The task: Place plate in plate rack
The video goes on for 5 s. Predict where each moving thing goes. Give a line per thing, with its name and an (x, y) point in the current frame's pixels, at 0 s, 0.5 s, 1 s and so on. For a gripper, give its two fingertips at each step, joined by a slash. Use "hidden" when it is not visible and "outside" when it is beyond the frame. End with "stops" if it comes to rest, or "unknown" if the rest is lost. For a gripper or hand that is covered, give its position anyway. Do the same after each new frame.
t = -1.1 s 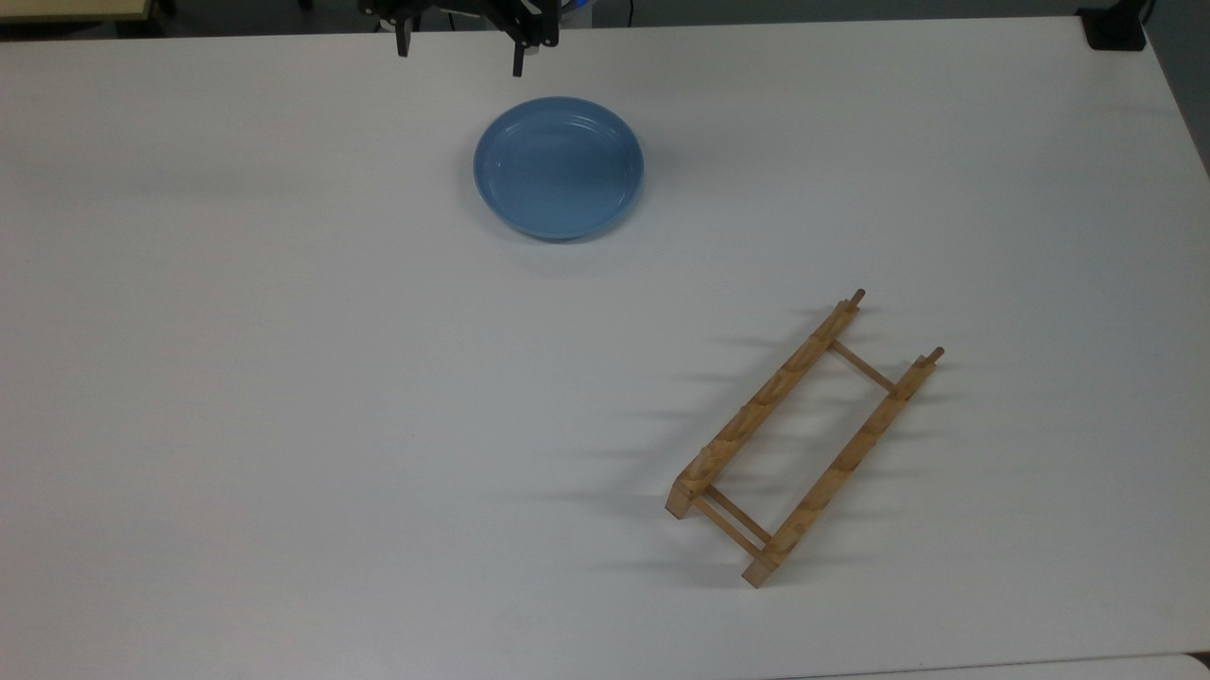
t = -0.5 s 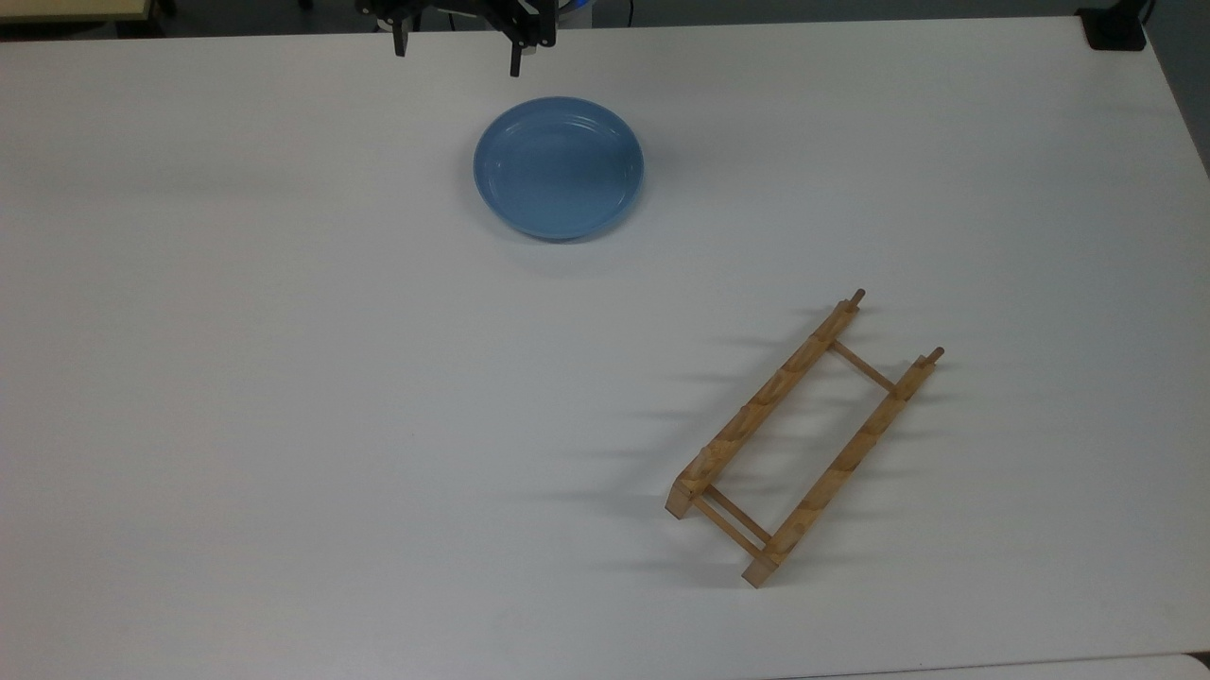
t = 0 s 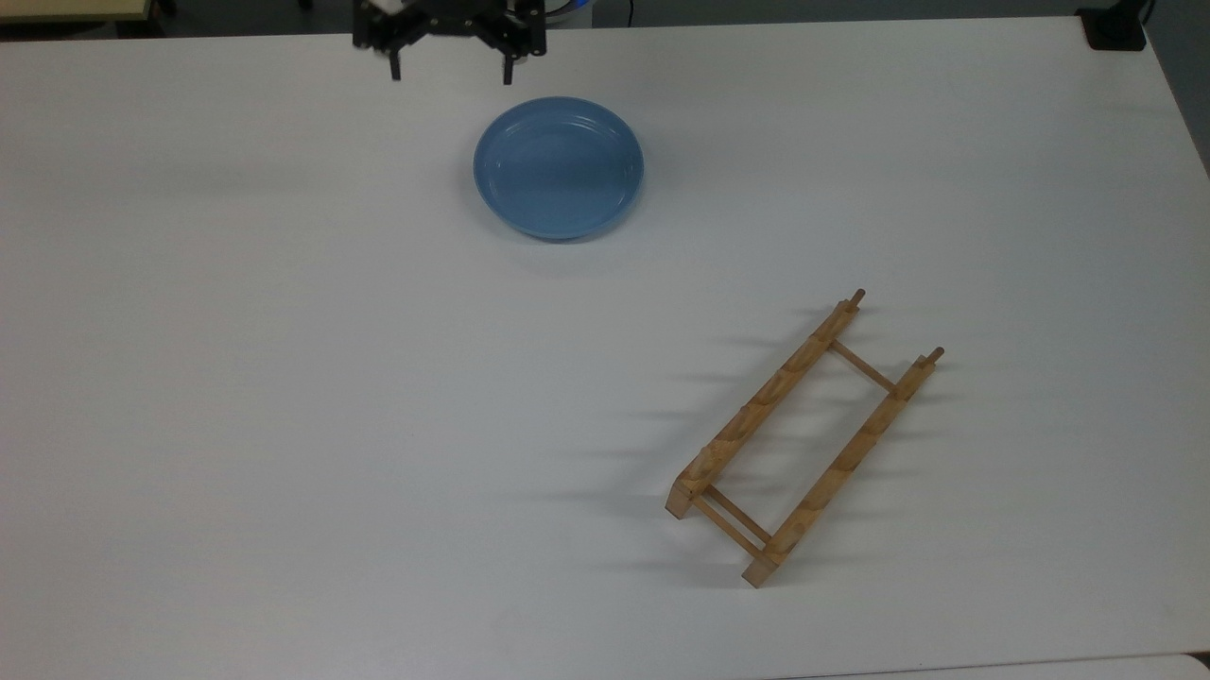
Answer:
blue plate: (558, 168) (558, 168) (558, 168) (558, 168) (558, 171) (569, 170) (586, 166) (727, 206) (813, 270) (838, 331) (830, 361)
gripper: (404, 72)/(504, 78) (422, 145)/(500, 116) (465, 196)/(506, 175) (478, 206)/(503, 194) (487, 207)/(496, 202) (479, 214)/(482, 213) (484, 183)/(488, 181) (606, 180)/(611, 179) (698, 211)/(703, 212) (740, 267)/(745, 269) (737, 299)/(742, 301)

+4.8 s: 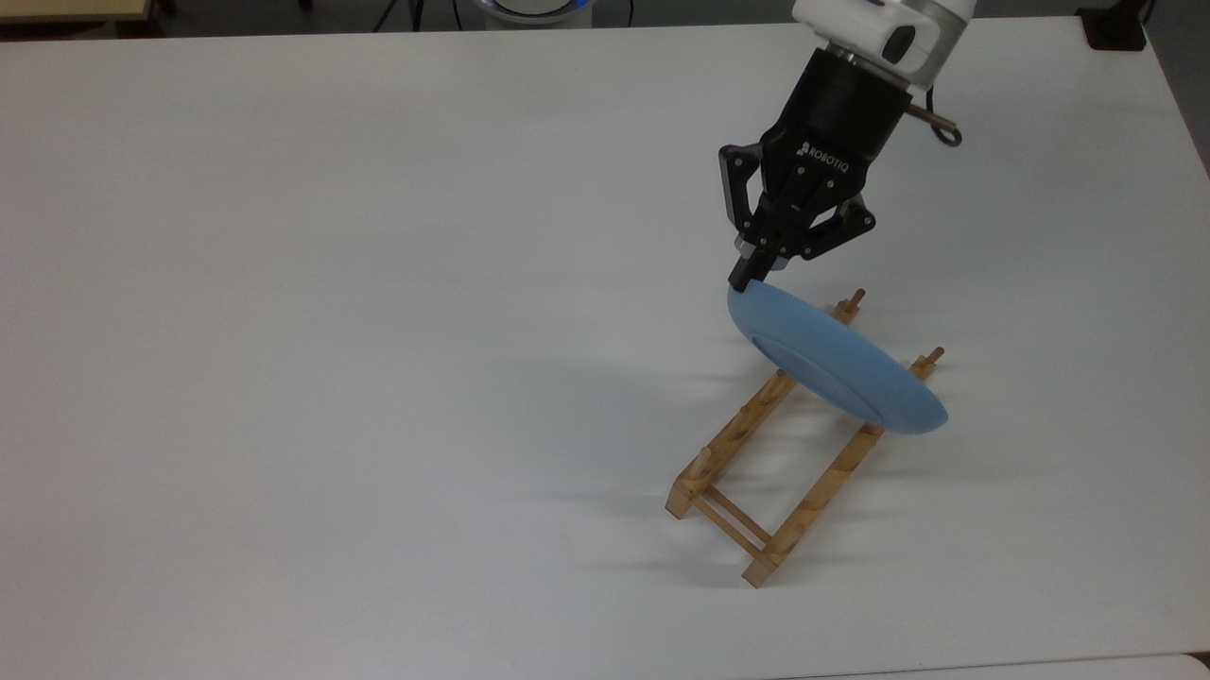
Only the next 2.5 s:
blue plate: (836, 357) (819, 371) (823, 377) stops
gripper: (737, 288)/(742, 290) (740, 305)/(758, 314) (717, 268)/(807, 311) (705, 214)/(808, 254) (570, 119)/(681, 138) (431, 28)/(541, 34)

